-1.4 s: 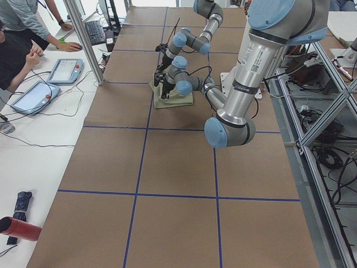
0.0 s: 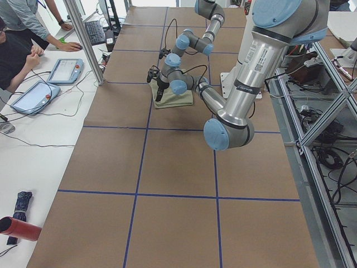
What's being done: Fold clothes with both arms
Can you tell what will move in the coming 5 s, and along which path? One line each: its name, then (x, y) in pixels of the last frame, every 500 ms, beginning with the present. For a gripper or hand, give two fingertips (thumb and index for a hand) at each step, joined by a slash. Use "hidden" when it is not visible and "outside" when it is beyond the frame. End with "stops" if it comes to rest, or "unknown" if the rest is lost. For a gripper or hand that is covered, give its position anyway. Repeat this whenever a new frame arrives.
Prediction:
hand of person in black shirt on the left: (35, 53)/(39, 57) (35, 53)/(39, 57) (34, 52)/(39, 57) (31, 52)/(35, 56) (28, 51)/(31, 55) (28, 53)/(31, 57) (31, 56)/(34, 62) (33, 60)/(37, 67) (33, 59)/(37, 65) (32, 56)/(36, 62) (31, 54)/(35, 59)
hand of person in black shirt on the right: (37, 51)/(41, 55) (37, 51)/(41, 54) (37, 51)/(41, 54) (32, 58)/(36, 62) (28, 65)/(30, 70) (26, 68)/(28, 73) (27, 68)/(29, 73) (28, 68)/(29, 74) (29, 66)/(31, 71) (31, 63)/(33, 67) (32, 59)/(35, 64)
robot's left gripper: (157, 101)/(160, 90) (157, 101)/(160, 90) (158, 98)/(160, 88) (158, 99)/(162, 88) (145, 119)/(154, 107) (147, 158)/(154, 142) (161, 182)/(166, 163) (176, 191)/(178, 172) (172, 188)/(176, 168) (169, 182)/(173, 163) (169, 183)/(173, 164)
robot's right gripper: (165, 80)/(169, 72) (153, 75)/(157, 67) (145, 68)/(150, 61) (150, 51)/(152, 43) (160, 23)/(159, 16) (173, 10)/(172, 5) (182, 6)/(181, 0) stops

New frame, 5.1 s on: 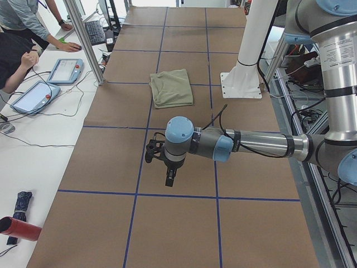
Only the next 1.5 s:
hand of person in black shirt on the right: (33, 59)/(35, 63) (45, 49)/(49, 50) (57, 39)/(62, 38) (55, 35)/(60, 33)

